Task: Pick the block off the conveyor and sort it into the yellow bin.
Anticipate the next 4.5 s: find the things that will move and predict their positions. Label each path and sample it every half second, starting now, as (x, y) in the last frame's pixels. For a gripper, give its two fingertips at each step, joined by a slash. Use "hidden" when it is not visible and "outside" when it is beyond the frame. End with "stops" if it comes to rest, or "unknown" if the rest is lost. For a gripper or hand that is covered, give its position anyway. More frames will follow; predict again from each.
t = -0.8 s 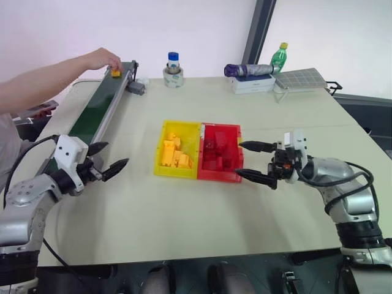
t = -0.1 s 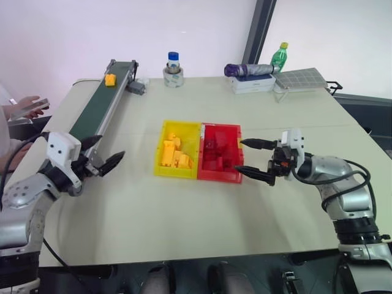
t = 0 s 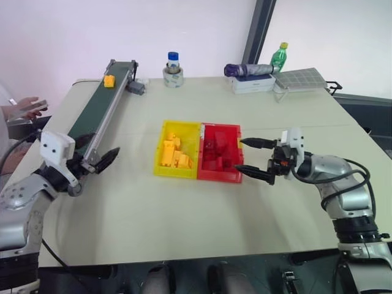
yellow toy block: (109, 81) (108, 88) (102, 97) (96, 106) (89, 115) (82, 125) (79, 117) (112, 98) (154, 124) (189, 145)
left gripper: (96, 134)/(119, 148) (64, 154)/(66, 159) (63, 149)/(65, 154) (64, 138)/(67, 142) (73, 125)/(77, 127) (80, 126)/(88, 129) (76, 117)/(87, 121) (98, 98)/(114, 104) (117, 112)/(136, 121) (121, 135)/(140, 147)
right gripper: (240, 141)/(235, 167) (238, 139)/(232, 165) (237, 138)/(230, 163) (236, 137)/(229, 163) (235, 138)/(227, 163) (235, 138)/(227, 163) (236, 138)/(227, 164) (237, 138)/(228, 163) (239, 137)/(230, 162) (242, 135)/(233, 160)

